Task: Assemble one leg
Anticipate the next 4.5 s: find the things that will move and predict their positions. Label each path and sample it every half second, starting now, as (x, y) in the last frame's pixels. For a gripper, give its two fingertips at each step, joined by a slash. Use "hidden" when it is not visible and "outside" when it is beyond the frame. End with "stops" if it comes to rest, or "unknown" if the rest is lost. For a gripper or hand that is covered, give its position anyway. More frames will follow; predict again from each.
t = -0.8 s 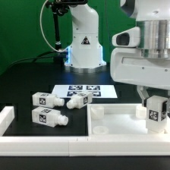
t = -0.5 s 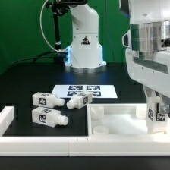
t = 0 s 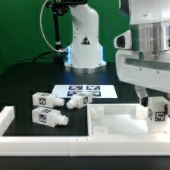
gripper: (149, 106)/(168, 112) (144, 108)/outside (143, 110)/outside (150, 109)/(165, 111) (152, 108)/(158, 113) (146, 108)/(163, 116) (141, 110)/outside (144, 112)/outside (151, 111)/(166, 113) (154, 110)/(160, 114)

